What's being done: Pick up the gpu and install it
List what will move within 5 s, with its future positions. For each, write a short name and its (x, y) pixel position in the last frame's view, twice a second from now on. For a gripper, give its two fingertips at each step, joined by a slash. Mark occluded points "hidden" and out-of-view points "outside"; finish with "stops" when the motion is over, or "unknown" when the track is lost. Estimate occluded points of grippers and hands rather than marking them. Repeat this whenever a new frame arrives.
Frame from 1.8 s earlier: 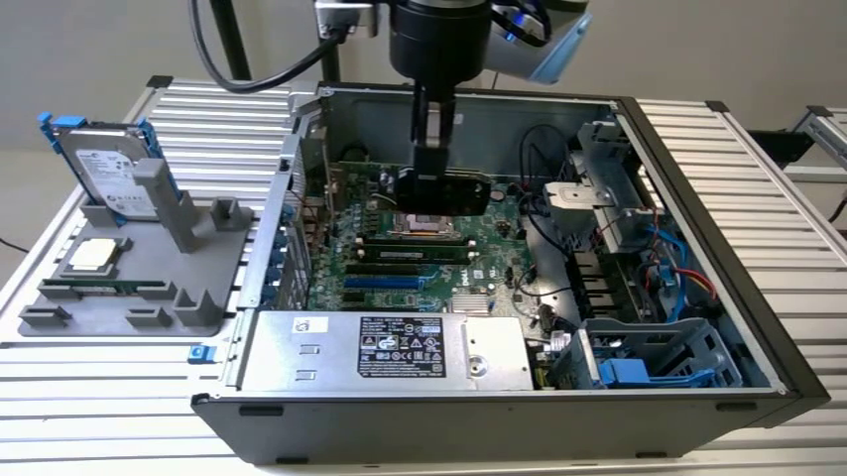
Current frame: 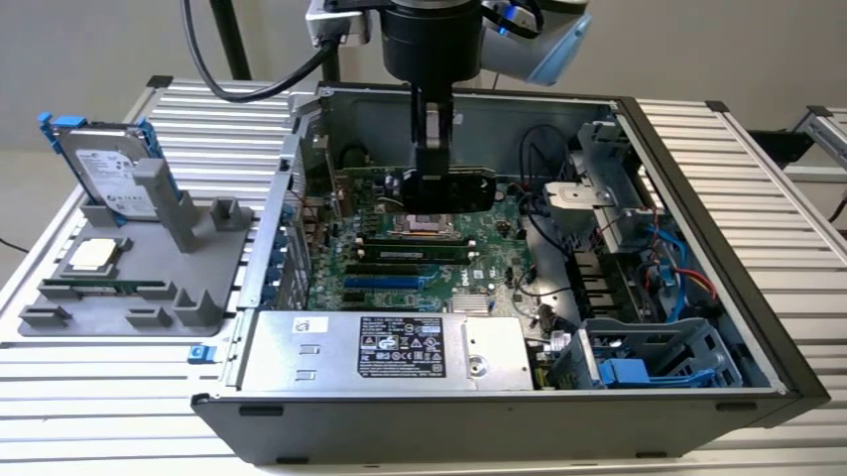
graphics card with black cooler: (414, 189) (414, 189) (412, 189) (410, 189) (406, 189) (400, 189) (395, 189) stops
gripper: (429, 186)/(429, 186) (429, 186)/(429, 186) (427, 186)/(427, 186) (425, 186)/(425, 186) (420, 186)/(420, 186) (414, 186)/(414, 186) (408, 186)/(408, 186) stops

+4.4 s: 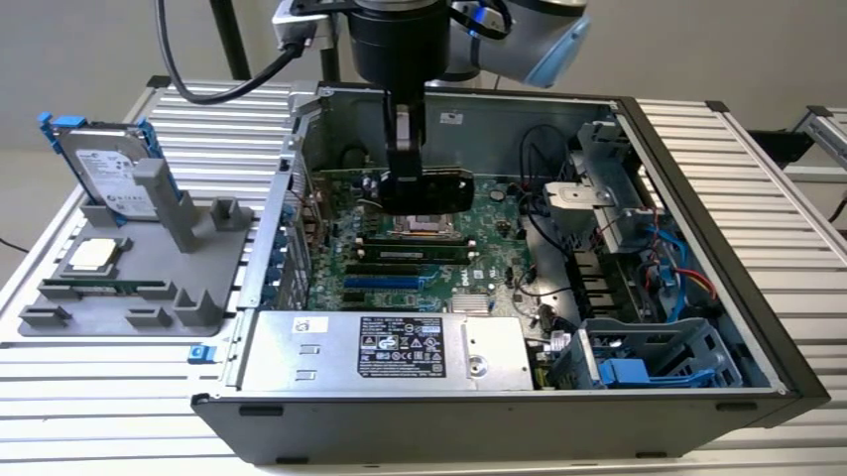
graphics card with black cooler: (393, 190) (393, 191) (393, 193) (392, 195) (390, 197) (388, 198) (386, 199) (384, 200) (385, 203) (386, 207) (388, 210)
gripper: (407, 188)/(407, 188) (407, 188)/(407, 188) (407, 189)/(407, 189) (407, 193)/(407, 193) (407, 193)/(407, 193) (405, 194)/(405, 194) (400, 196)/(400, 196) (398, 198)/(398, 198) (400, 203)/(400, 203) stops

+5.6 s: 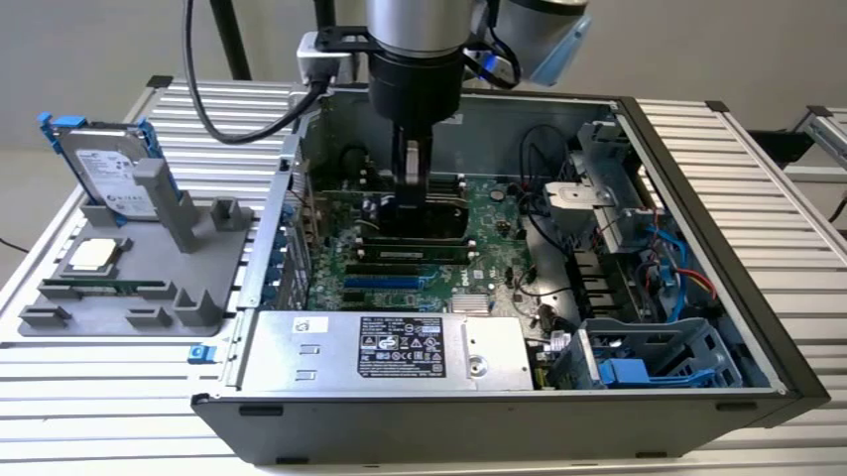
graphics card with black cooler: (389, 214) (391, 219) (392, 226) (392, 231) (391, 235) (391, 239) (390, 242) stops
gripper: (406, 213)/(406, 213) (406, 218)/(406, 218) (406, 224)/(406, 224) (406, 228)/(406, 228) (406, 234)/(406, 234) (405, 238)/(405, 238) (405, 242)/(405, 242) stops

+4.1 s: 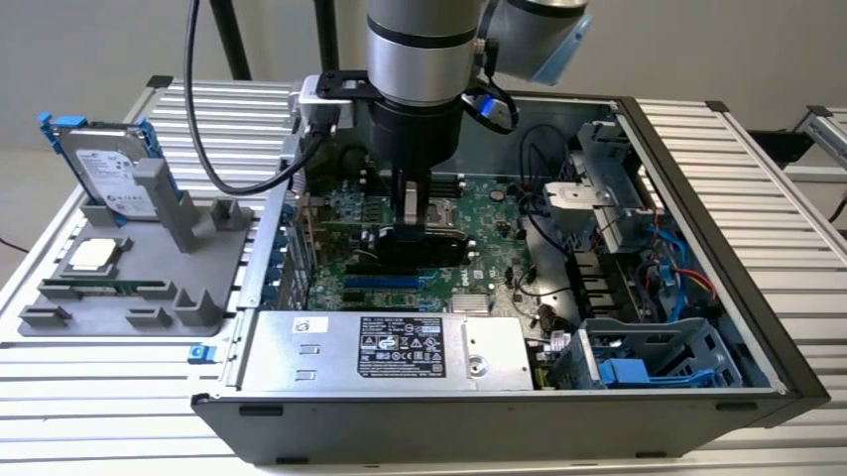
graphics card with black cooler: (390, 243) (390, 244) (389, 246) (386, 249) (383, 252) (382, 253) (380, 256) (379, 257) stops
gripper: (403, 243)/(403, 243) (403, 244)/(403, 244) (402, 245)/(402, 245) (399, 247)/(399, 247) (397, 250)/(397, 250) (396, 253)/(396, 253) (394, 255)/(394, 255) (393, 256)/(393, 256) stops

